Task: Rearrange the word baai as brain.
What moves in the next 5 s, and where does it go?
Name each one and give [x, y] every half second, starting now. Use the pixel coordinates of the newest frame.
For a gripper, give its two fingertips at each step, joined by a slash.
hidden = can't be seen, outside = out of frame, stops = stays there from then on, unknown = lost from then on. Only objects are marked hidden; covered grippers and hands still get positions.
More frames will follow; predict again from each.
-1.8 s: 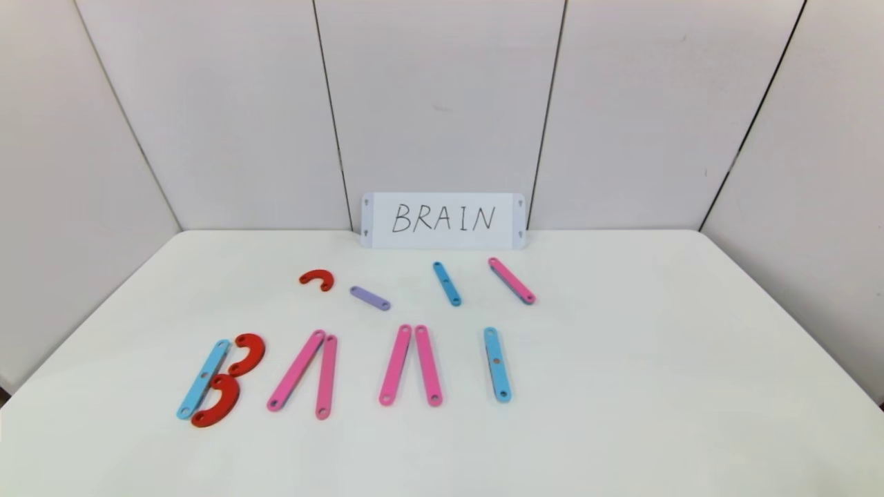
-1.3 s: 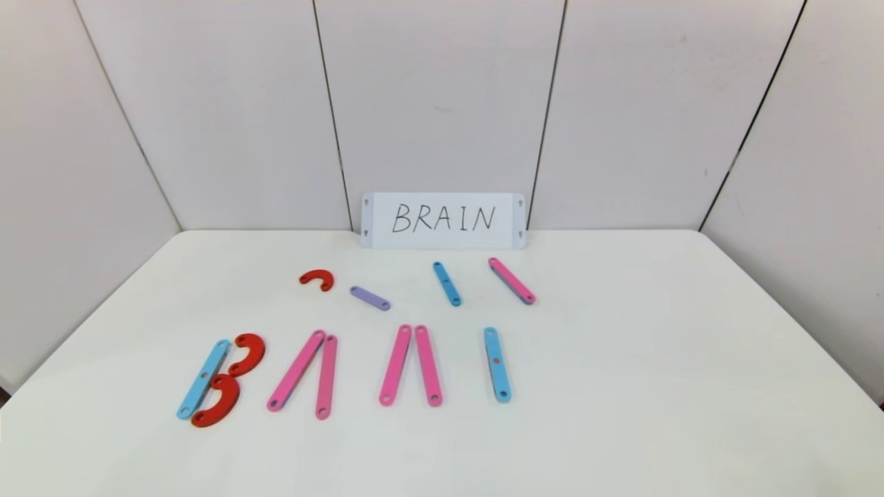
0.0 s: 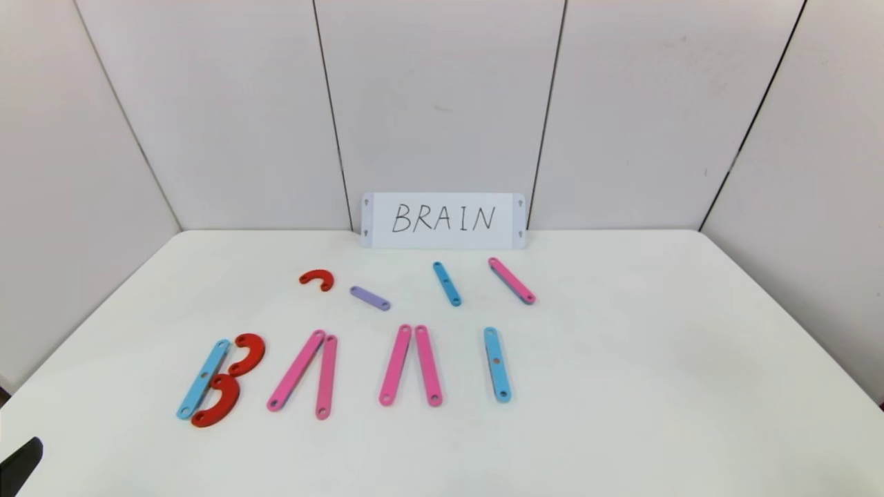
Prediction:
robot's left gripper: outside/[35, 441] outside/[87, 347] [54, 303]/[145, 310] [94, 296]/[175, 308] [178, 280]/[239, 287] [208, 276]/[268, 276] [234, 264]/[297, 256] [244, 298]/[307, 300] [241, 340]/[303, 355] [252, 348]/[312, 366] [254, 352]/[313, 370]
robot's right gripper: outside outside [799, 238]/[882, 231] [674, 261]/[742, 245] [613, 279]/[672, 263] [590, 255]/[647, 242] [581, 247]/[637, 235] stops

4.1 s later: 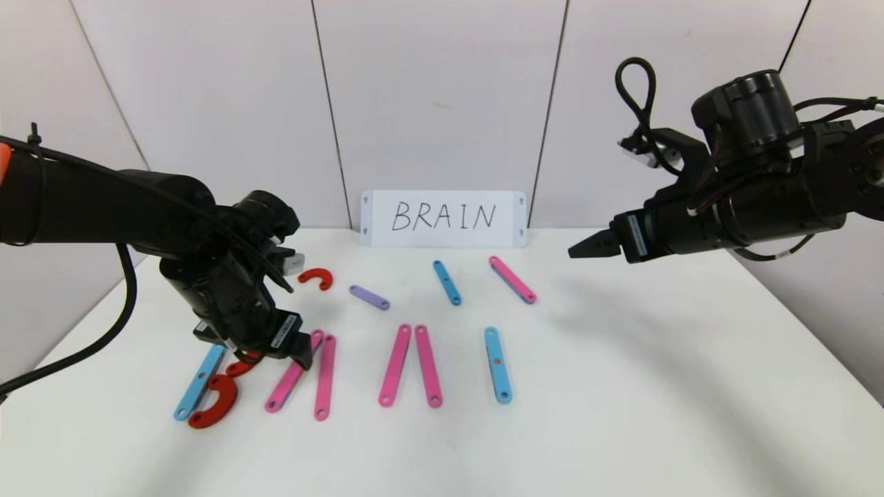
pink stick: [296, 370] [296, 370] [296, 370] [296, 370] [296, 370] [296, 370] [296, 370] [296, 370] [295, 365] [295, 347] [287, 325]
robot's left gripper: [242, 347]/[304, 363] [254, 350]/[314, 368] [255, 353]/[314, 370] [262, 350]/[320, 366] [252, 356]/[310, 375] [255, 360]/[312, 378] [255, 360]/[312, 379] [265, 357]/[321, 377] [274, 361]/[313, 375] [290, 365]/[299, 368] [285, 311]/[294, 312]

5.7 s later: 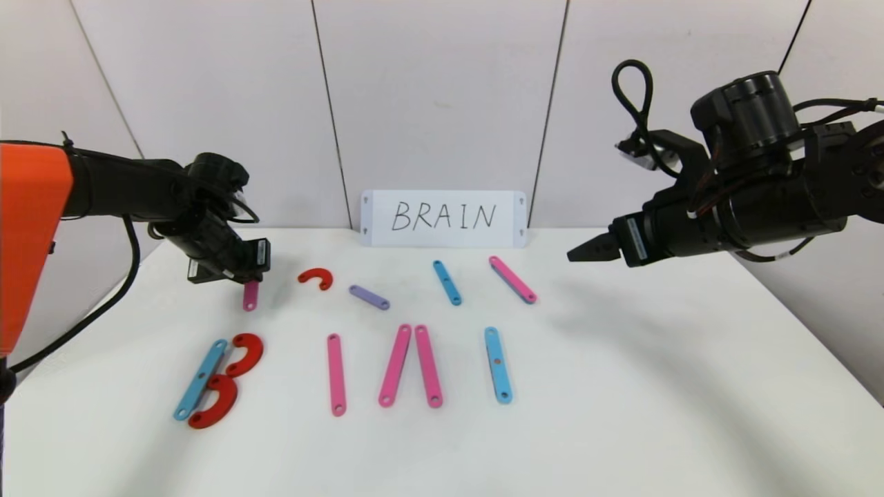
pink stick: [253, 282] [266, 284] [275, 287] [275, 287] hidden hidden hidden hidden hidden [275, 287] [275, 287]
pink stick: [336, 374] [336, 374] [336, 374] [336, 374] [336, 374] [336, 374] [336, 374] [337, 357] [338, 337] [353, 313] [385, 286]
robot's left gripper: [249, 280]/[257, 278] [257, 283]/[266, 281] [252, 286]/[286, 278] [252, 291]/[309, 283] [276, 321]/[339, 321] [282, 348]/[348, 351] [298, 357]/[345, 360] [320, 362]/[329, 363] [324, 345]/[333, 345] [350, 283]/[358, 283] [383, 260]/[390, 259]
robot's right gripper: [578, 252]/[633, 237] [577, 254]/[631, 239] [576, 254]/[631, 239] [577, 253]/[632, 238] [585, 244]/[641, 231] [589, 241]/[645, 228] [590, 241]/[646, 228] [588, 242]/[643, 229] [589, 241]/[645, 228] [594, 235]/[651, 223] [596, 233]/[653, 221]

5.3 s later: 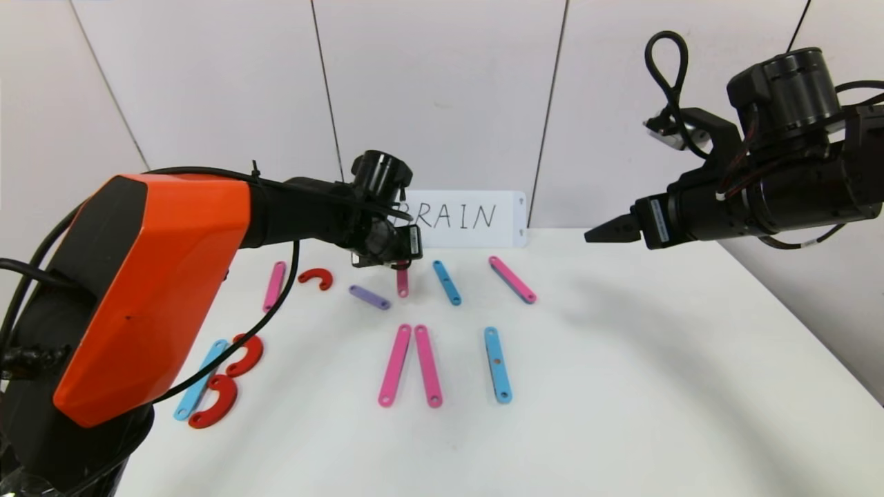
pink stick: [402, 272] [421, 273] [427, 280] [426, 285] [422, 286] [416, 286] [419, 287] [424, 287] stops
robot's left gripper: [397, 255]/[404, 254] [417, 253]/[424, 252] [424, 263]/[431, 262] [428, 270]/[435, 271] [416, 265]/[422, 266] [409, 269]/[416, 268] [412, 274]/[419, 272] [416, 274]/[423, 272] [406, 277]/[435, 268] [393, 270]/[442, 255] [340, 244]/[393, 237]

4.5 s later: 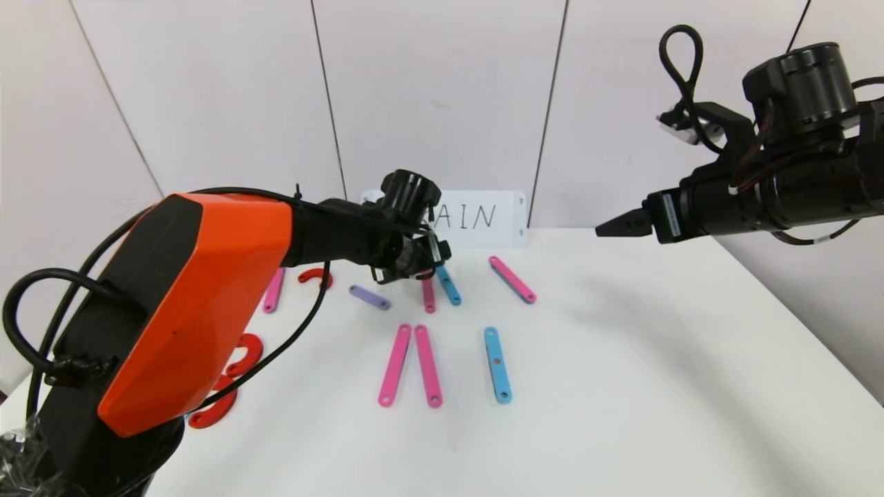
robot's left gripper: [394, 272]/[443, 256] [345, 244]/[398, 237] [270, 257]/[326, 252] [221, 272]/[279, 265] [217, 288]/[273, 281] [231, 287]/[285, 282] [234, 288]/[288, 283] [239, 291]/[291, 286] [252, 290]/[280, 287] [265, 287]/[273, 286] [272, 281]/[280, 280]

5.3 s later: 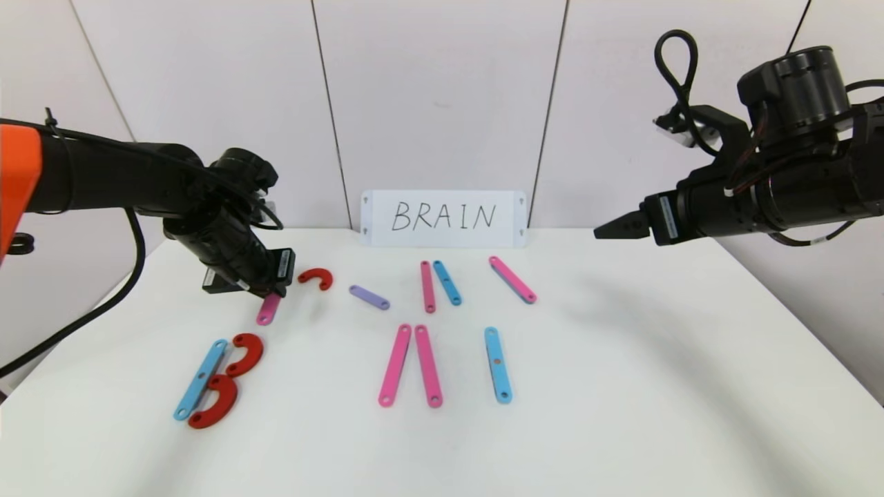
pink stick: [275, 295] [279, 326] [288, 352] [294, 367] [296, 374] [298, 379] stops
robot's left gripper: [271, 293]/[280, 292] [275, 324]/[285, 323] [287, 351]/[297, 351] [288, 368]/[299, 368] [290, 376]/[300, 376] [291, 377]/[301, 377] [281, 380]/[315, 379] [269, 378]/[337, 375] [269, 345]/[336, 341] [273, 287]/[337, 281] [292, 273]/[346, 261]

